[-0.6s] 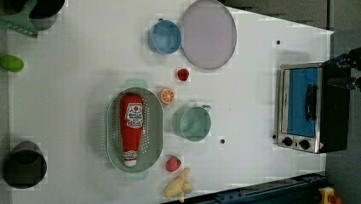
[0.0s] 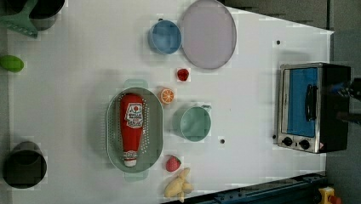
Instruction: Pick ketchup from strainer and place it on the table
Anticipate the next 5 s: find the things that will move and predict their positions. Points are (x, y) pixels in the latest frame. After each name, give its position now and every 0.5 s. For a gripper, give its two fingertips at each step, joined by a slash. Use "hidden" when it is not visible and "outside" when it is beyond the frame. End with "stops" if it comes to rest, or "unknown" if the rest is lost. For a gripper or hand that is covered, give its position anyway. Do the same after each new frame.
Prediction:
red ketchup bottle: (131, 127) (131, 127) (131, 127) (131, 127) (131, 127) (132, 127) (142, 122) (165, 111) (194, 97) (244, 86) (278, 89)
black two-finger gripper: (328, 88)/(337, 116) (227, 114)/(241, 123) (161, 131)/(178, 134) (132, 136)/(153, 139) (117, 136)/(141, 137) (118, 136)/(141, 135) (128, 128)/(147, 129) (149, 117)/(169, 119) (177, 102)/(197, 106) (226, 86)/(248, 95) (263, 87)/(281, 101)

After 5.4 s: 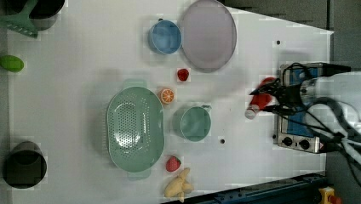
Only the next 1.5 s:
red ketchup bottle: (261, 97) (240, 106) (243, 108) (243, 108)
black two-finger gripper: (249, 94)/(263, 109) (240, 102)/(254, 120) (292, 74)/(305, 97) (331, 64)/(341, 91)

